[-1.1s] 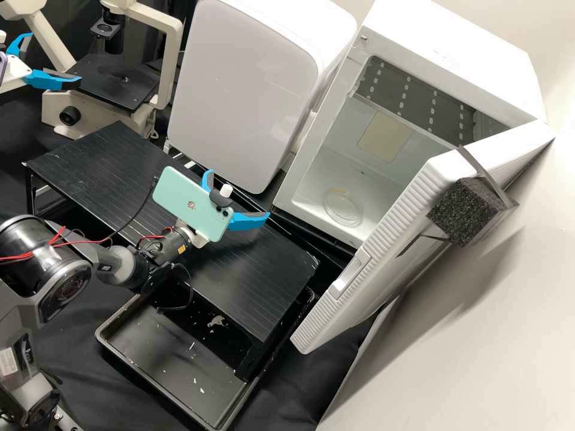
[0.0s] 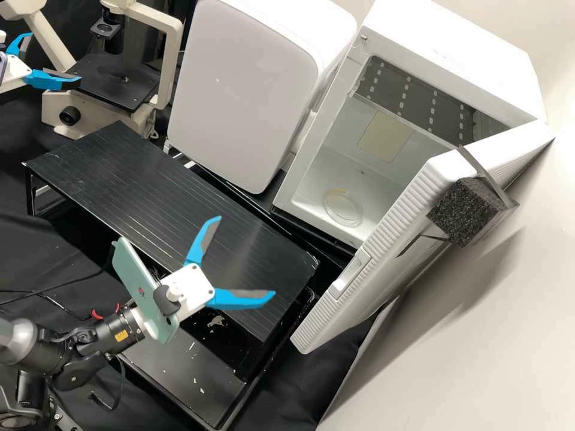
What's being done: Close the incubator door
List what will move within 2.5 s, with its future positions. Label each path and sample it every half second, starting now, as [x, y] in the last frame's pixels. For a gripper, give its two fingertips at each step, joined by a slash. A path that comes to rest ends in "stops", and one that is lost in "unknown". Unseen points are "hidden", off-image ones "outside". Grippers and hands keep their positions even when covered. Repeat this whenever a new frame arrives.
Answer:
white incubator door: [417, 237] [417, 237] [417, 237] [416, 236] [411, 221] [400, 188]
robot's right gripper: [264, 313]/[218, 230] [288, 409]/[271, 306] [304, 416]/[287, 313] [315, 389]/[289, 293] [308, 364]/[277, 272] [268, 282]/[212, 206]

